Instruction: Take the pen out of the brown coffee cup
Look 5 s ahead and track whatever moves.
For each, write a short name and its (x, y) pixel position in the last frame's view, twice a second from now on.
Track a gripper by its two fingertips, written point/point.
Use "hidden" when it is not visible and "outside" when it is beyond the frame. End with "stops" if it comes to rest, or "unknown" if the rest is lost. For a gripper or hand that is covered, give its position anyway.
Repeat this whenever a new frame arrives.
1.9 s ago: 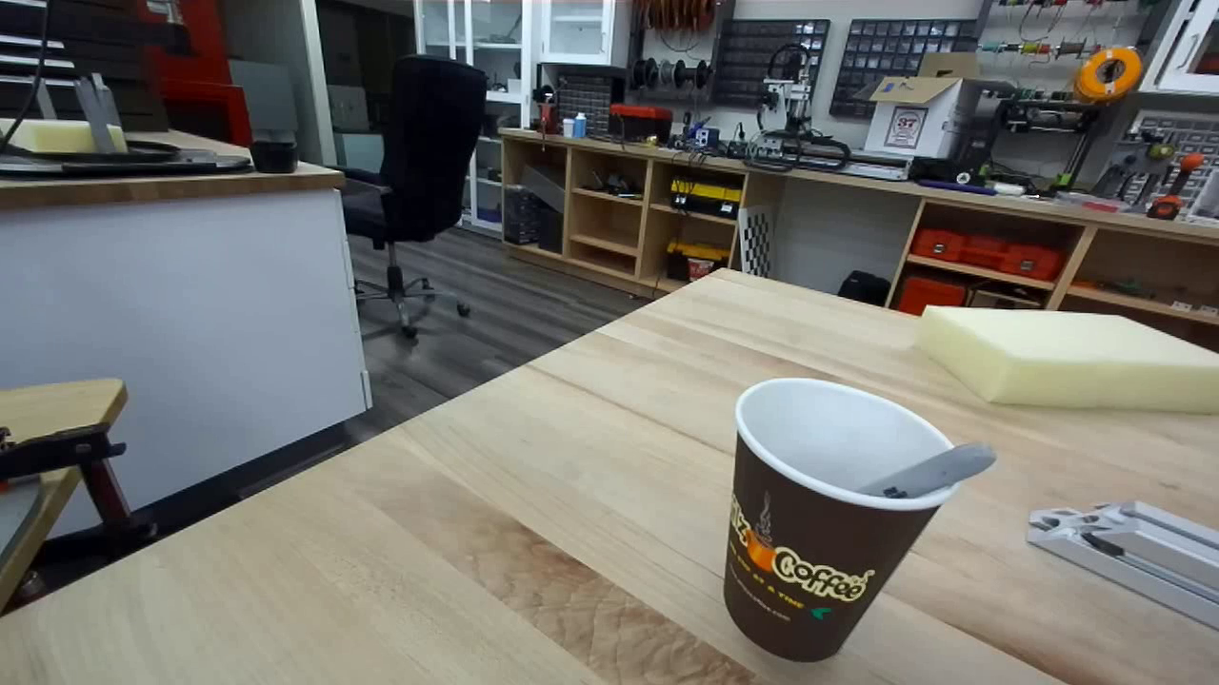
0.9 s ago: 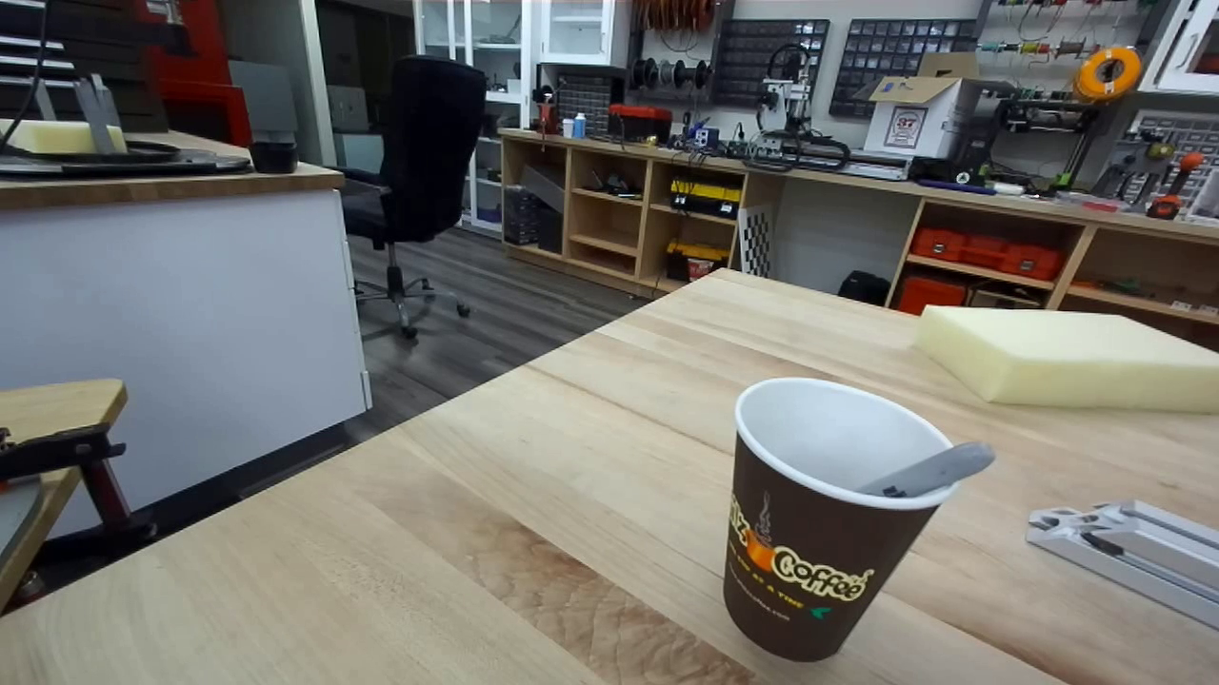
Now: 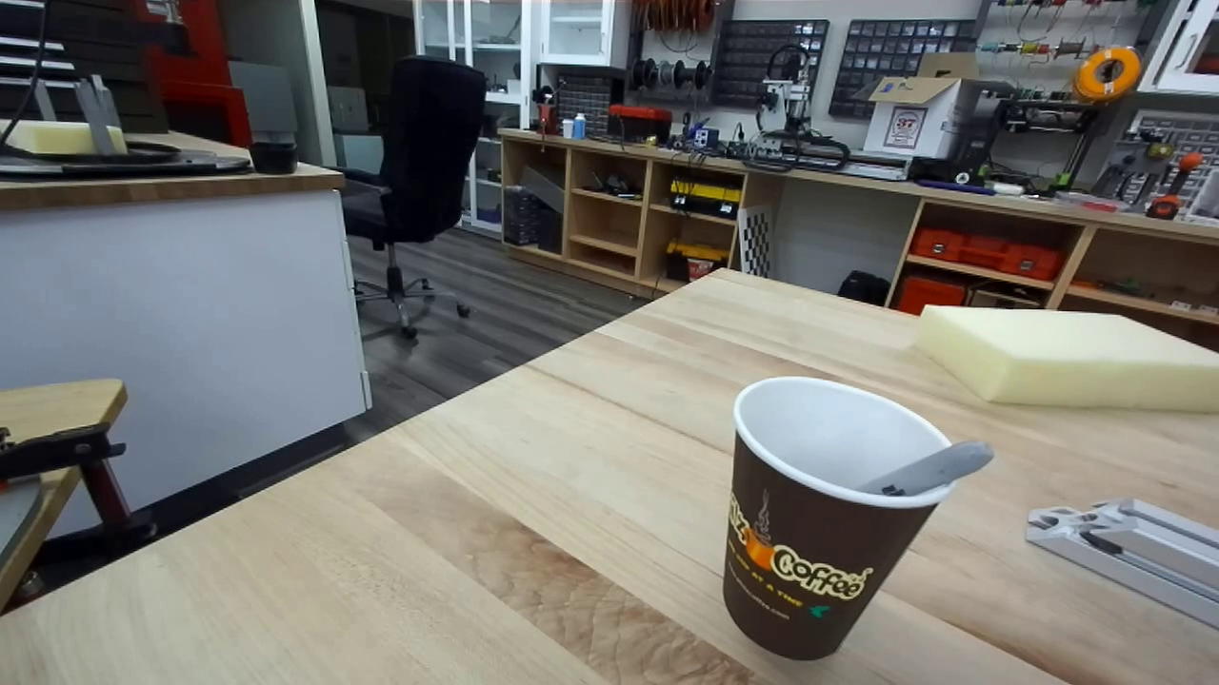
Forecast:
black two-finger gripper: outside outside outside outside outside outside outside (844, 267)/(1217, 326) (870, 289)/(1216, 391) (861, 316)/(1188, 464) (842, 333)/(1143, 510)

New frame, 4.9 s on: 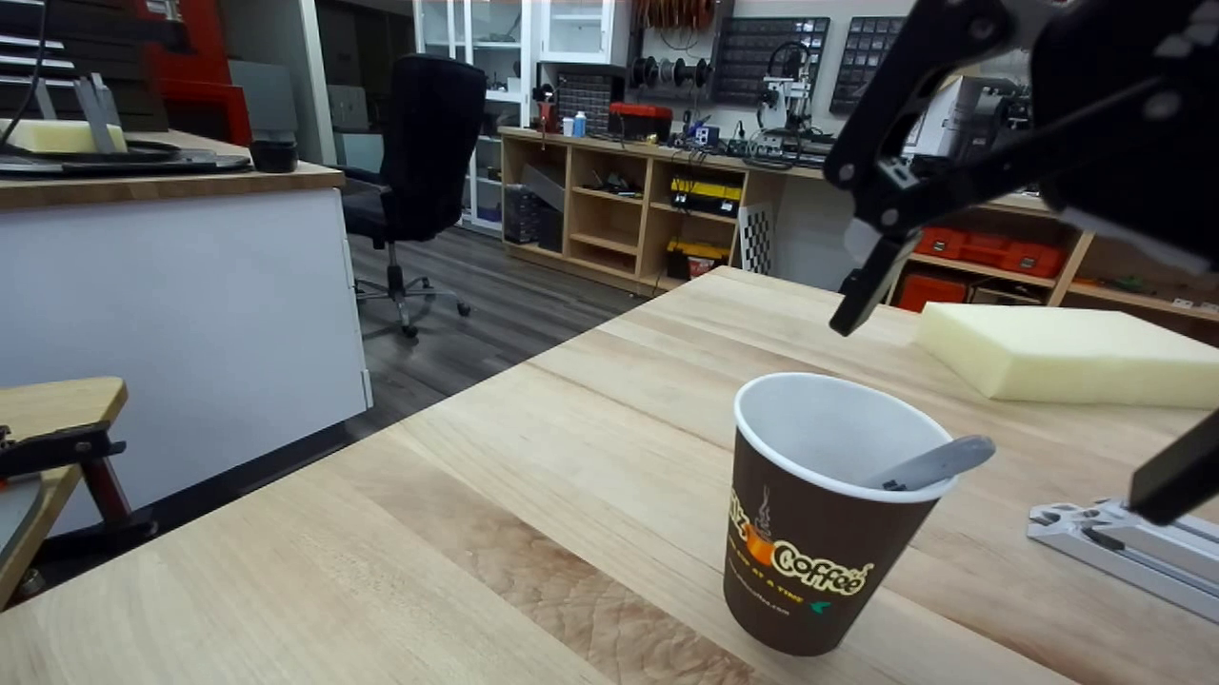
grey marker pen with black cap: (878, 495) (878, 495) (878, 495) (878, 495) (878, 495) (878, 493) (885, 493) (895, 494) (918, 510) (933, 513) (953, 505)
brown paper coffee cup: (825, 512) (825, 512) (825, 512) (825, 512) (825, 512) (825, 512) (826, 512) (828, 513) (847, 522) stops
black two-finger gripper: (840, 331)/(1143, 510) (849, 336)/(1145, 512) (866, 367)/(1101, 509) (884, 399)/(1053, 505) (893, 418)/(1023, 503) (918, 439)/(990, 485) (934, 441)/(992, 477) (946, 438)/(1004, 475) (971, 448)/(1036, 484) (981, 438)/(1048, 474) (993, 411)/(1064, 443)

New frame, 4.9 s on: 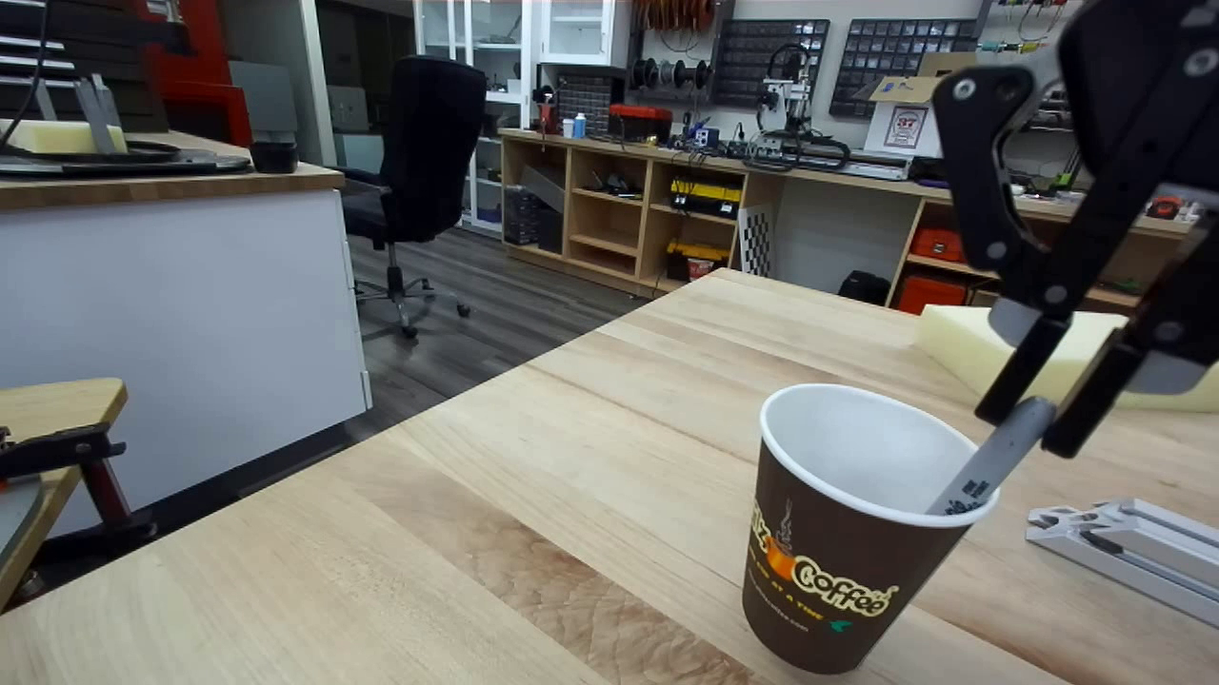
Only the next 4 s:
grey marker pen with black cap: (949, 510) (981, 471) (931, 378) (876, 280) (816, 174) (740, 134) (691, 201) (642, 267) (606, 316)
black two-finger gripper: (988, 419)/(1059, 451) (1021, 361)/(1098, 390) (953, 255)/(1024, 271) (878, 145)/(940, 148) (790, 42)/(843, 42) (706, 3)/(755, 3) (667, 44)/(714, 44) (628, 86)/(674, 84) (600, 116)/(644, 114)

